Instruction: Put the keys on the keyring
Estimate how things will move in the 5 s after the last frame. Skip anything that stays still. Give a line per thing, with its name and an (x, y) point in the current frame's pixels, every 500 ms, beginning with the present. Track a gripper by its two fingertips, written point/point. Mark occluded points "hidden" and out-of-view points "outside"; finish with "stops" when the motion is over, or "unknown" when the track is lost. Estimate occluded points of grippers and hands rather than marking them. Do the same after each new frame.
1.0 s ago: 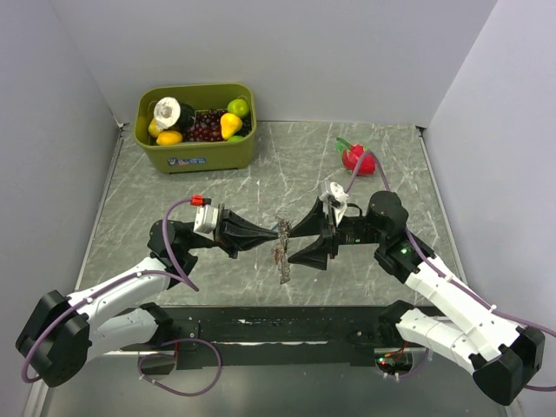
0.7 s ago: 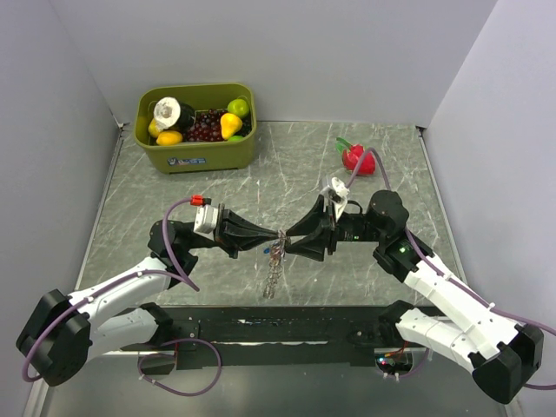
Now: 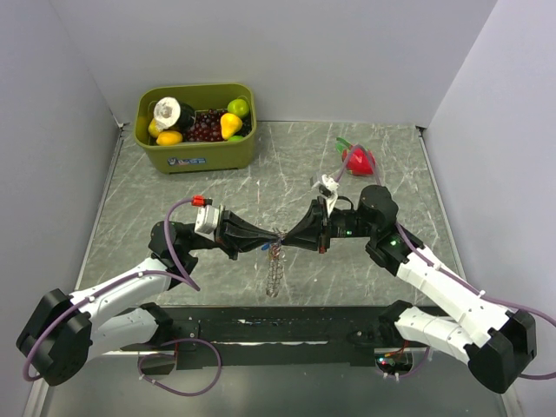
metal keyring disc with tagged keys: (276, 262) (276, 256) (274, 260) (271, 261) (270, 260) (269, 260) (267, 260) (270, 261) (273, 262) (278, 260) (295, 264)
robot's left gripper: (277, 237)/(277, 237) (276, 237)/(276, 237) (275, 238)/(275, 238) (275, 238)/(275, 238) (275, 238)/(275, 238) (275, 238)/(275, 238) (275, 241)/(275, 241) (275, 241)/(275, 241) (275, 240)/(275, 240) (279, 236)/(279, 236) (303, 239)/(303, 239)
robot's right gripper: (281, 240)/(281, 240) (280, 244)/(280, 244) (292, 258)/(289, 242) (288, 255)/(286, 241) (283, 248)/(281, 239) (281, 243)/(281, 243) (277, 244)/(277, 244) (277, 245)/(277, 245) (283, 255)/(283, 234) (288, 254)/(293, 224) (289, 252)/(297, 224)

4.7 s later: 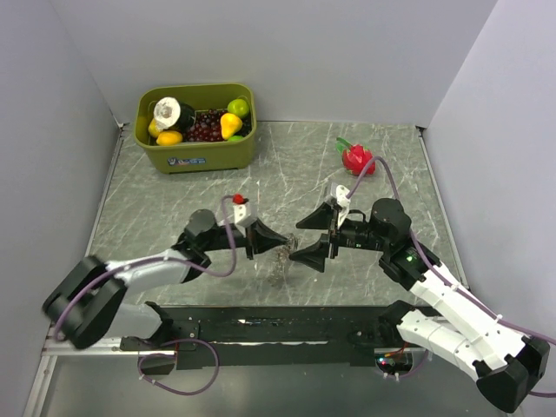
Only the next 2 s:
metal keyring disc with tagged keys: (282, 258) (304, 269) (318, 276) stops
robot's left gripper: (287, 241)/(287, 241) (301, 246)/(301, 246) (273, 255)/(284, 272) (254, 210)/(271, 225) (182, 207)/(207, 200)
robot's right gripper: (289, 254)/(295, 225) (289, 253)/(297, 226) (288, 254)/(297, 228) (289, 247)/(302, 224) (321, 219)/(347, 212)

